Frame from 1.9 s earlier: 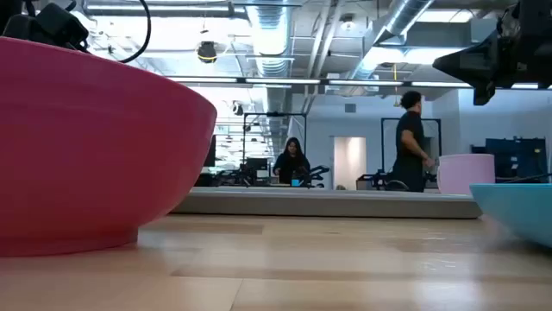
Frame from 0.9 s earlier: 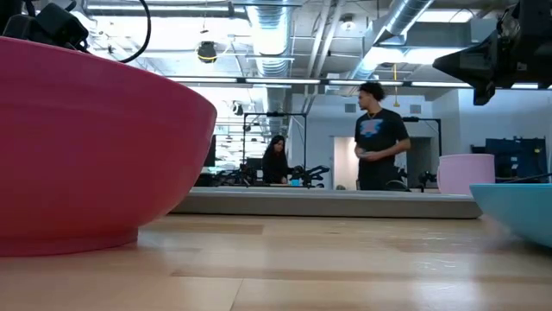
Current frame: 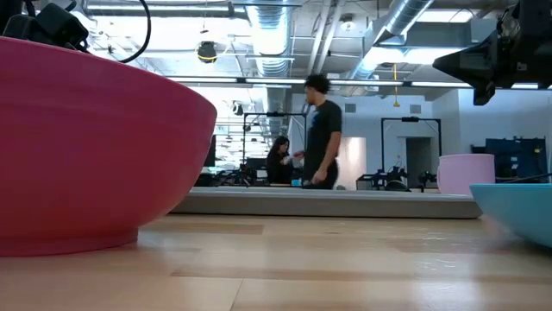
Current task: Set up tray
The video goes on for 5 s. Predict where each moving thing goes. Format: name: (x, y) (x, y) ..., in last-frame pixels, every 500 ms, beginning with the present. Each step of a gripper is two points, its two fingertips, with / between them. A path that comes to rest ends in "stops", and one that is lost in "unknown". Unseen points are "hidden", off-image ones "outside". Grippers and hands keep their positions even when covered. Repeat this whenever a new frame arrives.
robot's left gripper: (132, 91)/(129, 88) (132, 91)/(129, 88) (132, 91)/(129, 88) (132, 91)/(129, 88) (132, 91)/(129, 88) (132, 91)/(129, 88) (132, 91)/(129, 88) (132, 91)/(129, 88) (132, 91)/(129, 88) (132, 91)/(129, 88) (135, 82)/(133, 77)

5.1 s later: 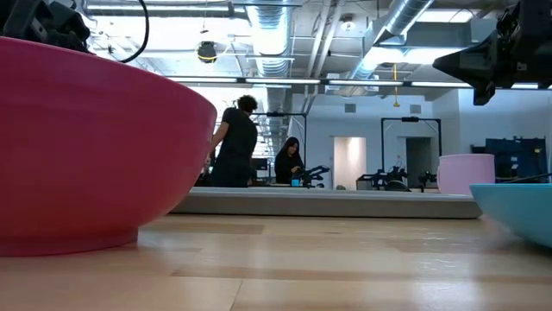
robot's left gripper: (136, 78)/(134, 73) (141, 83)/(141, 78) (143, 69)/(144, 65) (142, 71)/(143, 68) (141, 72)/(142, 69) (139, 75)/(141, 72) stops
robot's right gripper: (432, 64)/(432, 64) (432, 64)/(432, 64) (432, 63)/(432, 63) (441, 29)/(441, 29) (461, 81)/(461, 81) (478, 100)/(478, 100) (471, 92)/(471, 92) (474, 93)/(474, 93) (473, 94)/(473, 94) (469, 106)/(478, 109) (459, 139)/(471, 140)

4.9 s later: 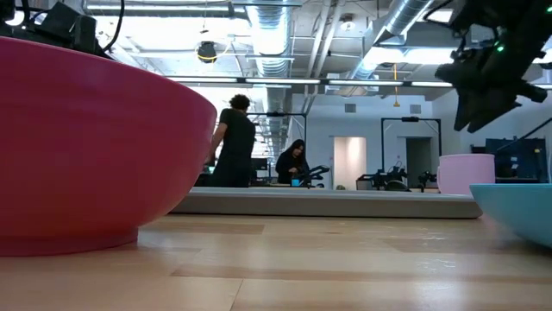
light pink mug: (466, 175) (466, 175) (477, 176) (414, 140) (395, 160) (379, 175) stops
robot's left gripper: (137, 77)/(139, 74) (136, 77)/(139, 75) (136, 78)/(138, 75) (135, 78)/(138, 76) (135, 78)/(138, 76) (134, 79)/(137, 76) (134, 79)/(137, 76) (134, 79)/(137, 76) (142, 46)/(143, 42) outside outside
robot's right gripper: (457, 131)/(469, 132) (453, 163)/(464, 162) (458, 176)/(461, 175) (393, 130)/(394, 130) (373, 156)/(374, 156) (362, 170)/(364, 170) (361, 154)/(365, 154) (372, 112)/(375, 113) (432, 77)/(432, 79) (525, 27)/(516, 32) outside

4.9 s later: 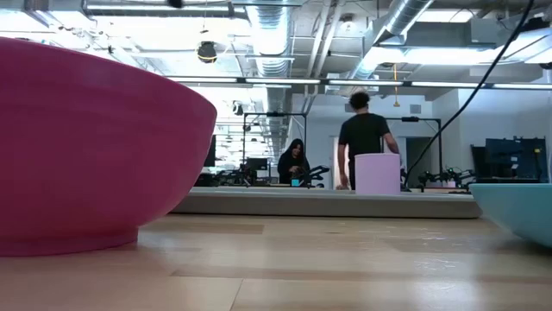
robot's right gripper: outside outside outside (541, 111)/(537, 111) outside outside outside outside outside outside outside

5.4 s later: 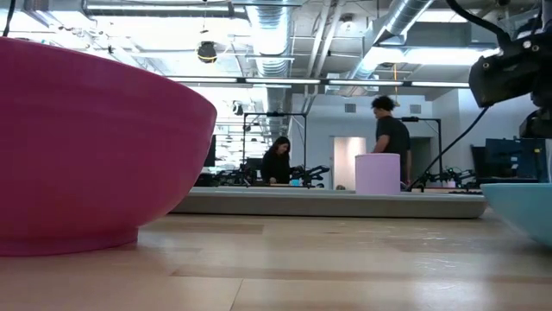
blue plate: (534, 212) (518, 197) (474, 191) (411, 189) (358, 180) (344, 170) (337, 168) (340, 179) (343, 189) stops
robot's right gripper: outside outside outside (397, 150)/(397, 150) (400, 163)/(400, 163) (383, 148)/(383, 149) (395, 165)/(396, 165) (400, 176)/(405, 175) (383, 140)/(388, 140) (393, 63)/(393, 66) (453, 24)/(449, 26)

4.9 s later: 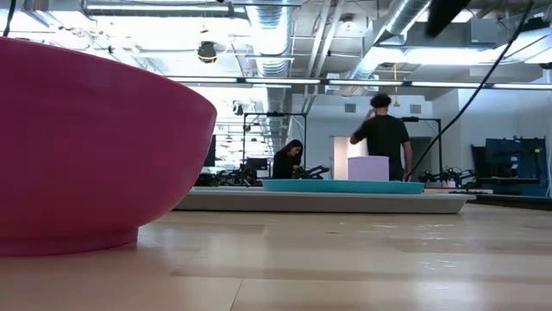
dark pink bowl: (86, 149) (86, 149) (86, 149) (85, 136) (85, 127) (140, 117) (270, 55) (330, 92) (342, 163) (345, 168) (343, 168)
robot's left gripper: outside (244, 38)/(246, 31) (177, 51)/(174, 41) (171, 85)/(165, 70) (167, 145)/(151, 135) (140, 181)/(126, 173) (283, 62)/(283, 62) (307, 101)/(307, 101) (315, 169)/(316, 169) stops
robot's right gripper: (432, 37)/(429, 38) outside (505, 11)/(495, 20) (505, 10)/(494, 18) (506, 10)/(496, 19) (507, 8)/(497, 17) (507, 8)/(497, 17) (507, 8)/(497, 17) (506, 8)/(496, 16) (503, 4)/(493, 13) outside/(492, 7)

